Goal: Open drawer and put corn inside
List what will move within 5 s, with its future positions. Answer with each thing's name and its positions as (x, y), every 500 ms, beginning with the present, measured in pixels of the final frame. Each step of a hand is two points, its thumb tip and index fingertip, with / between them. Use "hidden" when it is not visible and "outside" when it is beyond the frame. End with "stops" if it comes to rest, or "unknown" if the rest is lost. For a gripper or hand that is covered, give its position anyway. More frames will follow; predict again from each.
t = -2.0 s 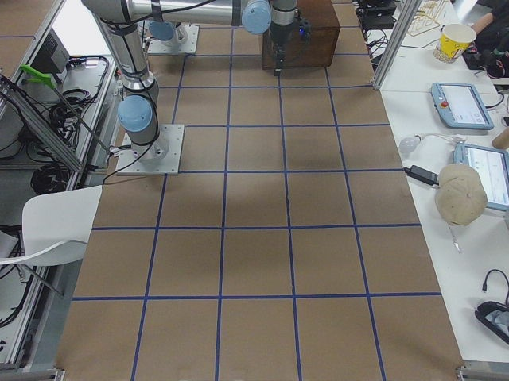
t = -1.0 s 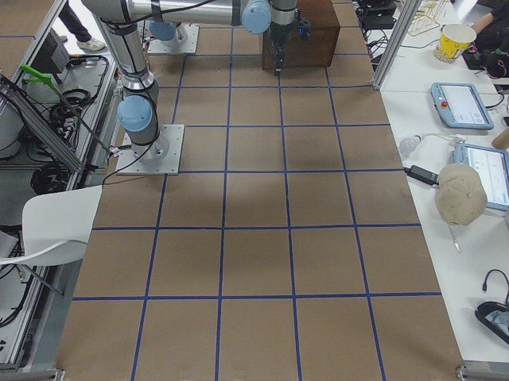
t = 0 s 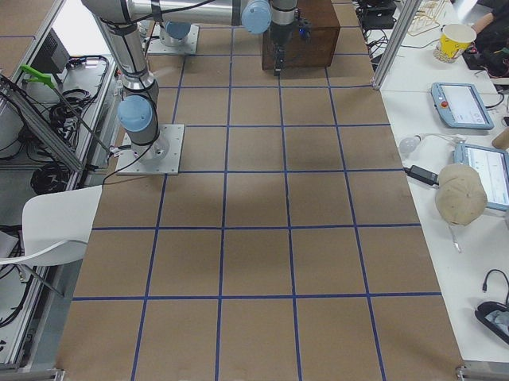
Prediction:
human hand: outside outside outside outside outside outside outside outside (92, 85)/(92, 96) (89, 100)/(90, 111) (83, 128)/(85, 139)

